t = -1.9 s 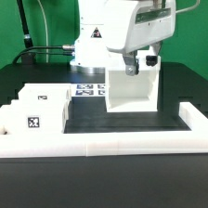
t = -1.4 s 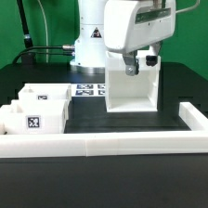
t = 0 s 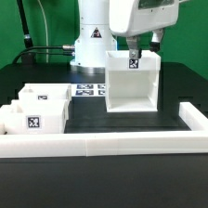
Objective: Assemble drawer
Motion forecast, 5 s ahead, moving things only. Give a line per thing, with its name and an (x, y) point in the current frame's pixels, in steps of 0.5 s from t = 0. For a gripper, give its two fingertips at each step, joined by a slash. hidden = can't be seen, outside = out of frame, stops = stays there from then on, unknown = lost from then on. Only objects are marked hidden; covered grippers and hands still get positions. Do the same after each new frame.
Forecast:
white drawer housing: (132, 81) (132, 81) (132, 81) (132, 81) (132, 81) (132, 81) (132, 81) (130, 81) (130, 81) (130, 83) (133, 95)
gripper: (138, 56)/(153, 50) (134, 46)/(155, 44) (138, 45)/(161, 44) (133, 44)/(160, 44) (134, 46)/(161, 46) (138, 57)/(165, 57) (141, 62)/(163, 61) (151, 61)/(153, 61) (151, 61)/(153, 61) (151, 64)/(153, 64) (155, 71)/(157, 71)

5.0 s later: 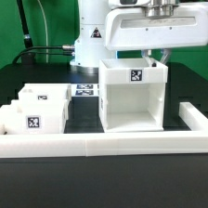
white drawer housing: (133, 95) (137, 98) (135, 97) (137, 95) (143, 93) (152, 91) (157, 93) (166, 97) (173, 99) stops
gripper: (155, 71)/(157, 71) (160, 73)/(162, 73) (163, 72)/(165, 72) (166, 72)/(168, 71) (168, 69)/(170, 68) (166, 67)/(167, 67) (168, 68)/(169, 67) (187, 71)/(188, 71) (189, 75)/(190, 74) (186, 76)/(193, 73) (182, 77)/(197, 72)

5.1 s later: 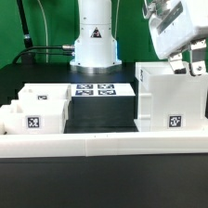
gripper: (181, 76)/(197, 71) (153, 49)/(172, 38) (135, 49)/(166, 39) (120, 45)/(156, 37) (81, 52)/(118, 51) (70, 58)/(106, 57) (62, 74)/(98, 70) (65, 78)/(100, 73) (45, 90)/(81, 88) (45, 92)/(81, 90) (42, 106)/(76, 105)

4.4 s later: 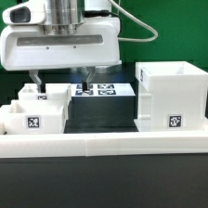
white drawer with knob: (36, 118) (36, 118) (36, 118) (36, 118) (38, 116) (46, 109) (49, 107) (51, 109) (58, 112) (65, 114) (75, 116)
gripper: (46, 90)/(81, 88) (44, 102)/(79, 101) (42, 116)/(76, 116) (50, 117)/(71, 117) (63, 117)/(65, 117) (67, 114)/(69, 114) (73, 108)/(75, 108) (72, 108)/(74, 108) (72, 108)/(74, 108) (75, 108)/(76, 107) (79, 108)/(79, 108)

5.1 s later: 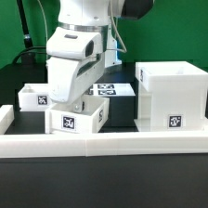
white drawer with knob: (77, 116) (79, 117) (81, 118) (85, 118) (93, 119) (96, 119) (93, 119) (96, 120) (109, 119) (110, 118) (111, 118)
gripper: (79, 108)/(79, 108) (77, 110)/(78, 109) (79, 111)/(79, 111) (84, 113)/(84, 112) (88, 113)/(88, 113) (87, 113)/(87, 113) (84, 114)/(85, 113) (89, 114)/(90, 113) (99, 113)/(99, 112) (101, 114)/(101, 113) (102, 115)/(102, 114)

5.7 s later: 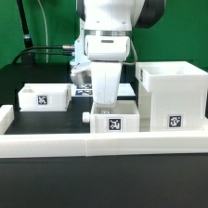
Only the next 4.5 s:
white drawer with knob: (114, 119) (118, 119) (118, 120) (117, 119) (115, 118) (111, 117) (107, 116) (109, 117) (114, 117) (119, 118)
gripper: (104, 115)/(104, 114) (107, 116)/(107, 115) (107, 116)/(107, 115) (107, 116)/(107, 115) (104, 114)/(104, 113) (100, 111)/(100, 110) (93, 111)/(93, 111) (96, 112)/(96, 111) (106, 112)/(106, 112) (109, 114)/(109, 113)

